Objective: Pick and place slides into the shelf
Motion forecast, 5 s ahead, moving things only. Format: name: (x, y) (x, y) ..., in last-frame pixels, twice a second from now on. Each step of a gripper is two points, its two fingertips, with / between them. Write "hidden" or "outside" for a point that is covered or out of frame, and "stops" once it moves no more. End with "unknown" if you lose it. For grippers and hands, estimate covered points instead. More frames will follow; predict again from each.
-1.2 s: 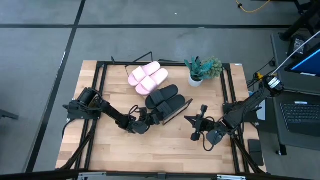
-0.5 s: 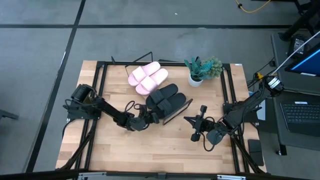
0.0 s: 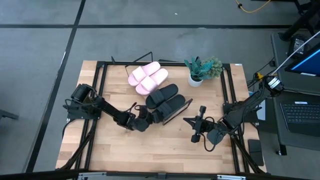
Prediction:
robot's left gripper: (161, 113)/(163, 113) (162, 115)/(164, 115) (160, 114)/(162, 114) (155, 115)/(157, 117) (148, 117)/(149, 122) (142, 112)/(141, 117) (126, 107)/(125, 111) (125, 105)/(124, 109) stops
robot's right gripper: (184, 119)/(184, 119) (184, 119)/(184, 119) (184, 120)/(184, 120) (184, 120)/(184, 120) (182, 124)/(182, 124) (187, 121)/(187, 121) (200, 109)/(200, 109) (198, 115)/(198, 115) (197, 114)/(197, 114) (200, 110)/(200, 110) (199, 106)/(199, 106)

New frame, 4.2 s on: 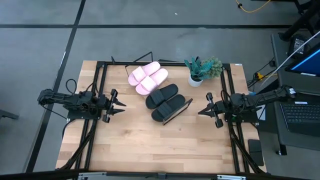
robot's right gripper: (198, 114)/(198, 114) (200, 110)/(200, 110) (198, 101)/(198, 101) (198, 103)/(198, 103) (198, 103)/(198, 102) (199, 103)/(199, 102) (201, 107)/(201, 106) stops

